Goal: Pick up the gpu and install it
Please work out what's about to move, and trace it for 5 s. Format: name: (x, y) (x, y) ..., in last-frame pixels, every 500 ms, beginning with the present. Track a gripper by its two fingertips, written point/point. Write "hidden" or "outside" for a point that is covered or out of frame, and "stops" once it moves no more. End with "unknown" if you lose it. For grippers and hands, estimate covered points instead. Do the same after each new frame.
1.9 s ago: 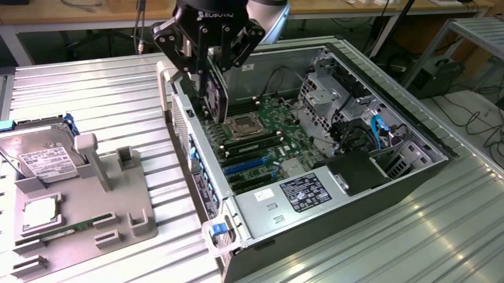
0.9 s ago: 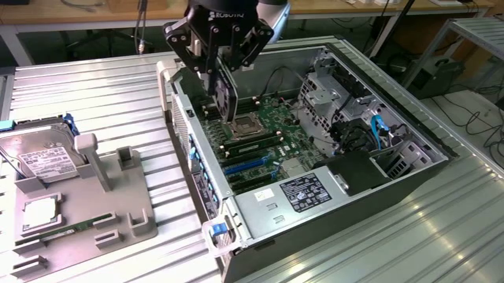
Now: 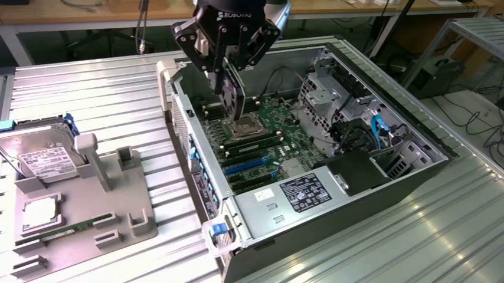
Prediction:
graphics card: (224, 78) (230, 77) (234, 77) (239, 76) (242, 76) (245, 76) (249, 75) (254, 75) (259, 74) (263, 74) (267, 73)
gripper: (230, 89)/(218, 90) (234, 88)/(222, 90) (238, 87)/(226, 89) (242, 87)/(230, 89) (246, 86)/(235, 88) (249, 86)/(238, 88) (252, 85)/(241, 87) (255, 85)/(245, 87) (260, 84)/(249, 86) (264, 84)/(254, 86) (268, 83)/(258, 85)

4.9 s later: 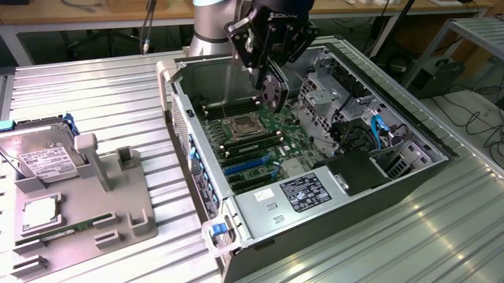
graphics card: (266, 73) (271, 73) (276, 72) (280, 72) (286, 71) (290, 70) (293, 70) (289, 69) (287, 68) stops
gripper: (268, 84)/(257, 85) (272, 83)/(261, 85) (276, 82)/(266, 84) (281, 82)/(271, 83) (287, 81)/(277, 83) (293, 80)/(284, 82) (296, 80)/(287, 81) stops

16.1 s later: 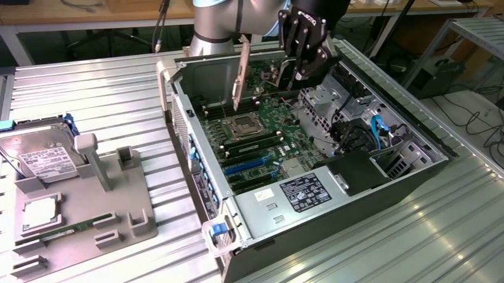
graphics card: (284, 74) (284, 75) (284, 78) (283, 83) (283, 84) (283, 85) (283, 86) (282, 87) (281, 90) (280, 93) (279, 96)
gripper: (288, 81)/(293, 88) (287, 82)/(293, 89) (286, 85)/(292, 92) (286, 88)/(291, 95) (285, 90)/(290, 97) (285, 91)/(290, 98) (284, 92)/(290, 99) (284, 93)/(289, 100) (283, 95)/(289, 102) (282, 98)/(288, 105) (282, 103)/(287, 109)

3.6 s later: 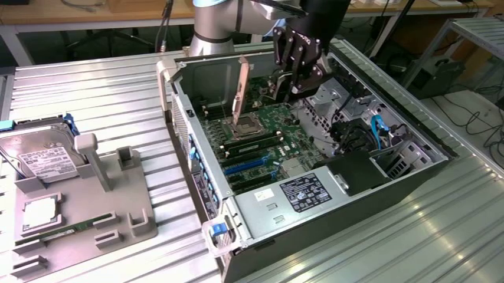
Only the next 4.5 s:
graphics card: (282, 87) (281, 90) (280, 94) (279, 97) (277, 102) (274, 107) (271, 112) (269, 116) (266, 121) (264, 126)
gripper: (284, 93)/(289, 100) (283, 95)/(289, 102) (282, 99)/(288, 106) (281, 103)/(286, 110) (280, 108)/(285, 115) (278, 112)/(283, 119) (275, 115)/(279, 122) (272, 119)/(277, 126) (270, 123)/(275, 129) (267, 127)/(272, 134)

